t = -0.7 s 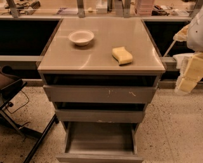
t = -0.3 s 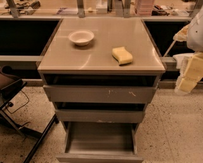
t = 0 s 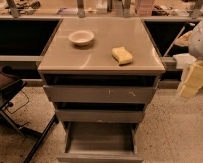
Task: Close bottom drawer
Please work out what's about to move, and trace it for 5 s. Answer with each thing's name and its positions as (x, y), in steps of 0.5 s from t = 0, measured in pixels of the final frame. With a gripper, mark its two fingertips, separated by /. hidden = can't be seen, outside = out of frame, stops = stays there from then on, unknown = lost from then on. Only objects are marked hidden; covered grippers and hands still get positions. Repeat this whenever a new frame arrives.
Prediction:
robot gripper with yellow fingers: (175, 43)/(182, 99) (163, 67)/(165, 127) (148, 98)/(144, 150) (138, 126)/(129, 162) (138, 140)/(128, 162) (138, 149)/(127, 162) (136, 159)/(125, 162) (135, 160)/(124, 162) (135, 161)/(123, 162) (135, 162)/(123, 162) (136, 162)/(123, 162)

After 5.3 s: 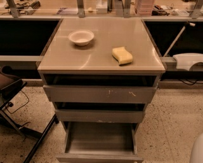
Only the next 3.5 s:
gray drawer: (100, 143) (100, 141) (100, 138) (100, 134) (100, 130) (101, 126) (101, 125) (101, 124)
robot gripper with yellow fingers: (135, 162)/(121, 162) (133, 159)/(118, 162) (129, 155)/(114, 162) (124, 149)/(109, 162) (118, 143)/(104, 160) (114, 138)/(99, 158) (110, 134)/(95, 153) (107, 132)/(92, 149)

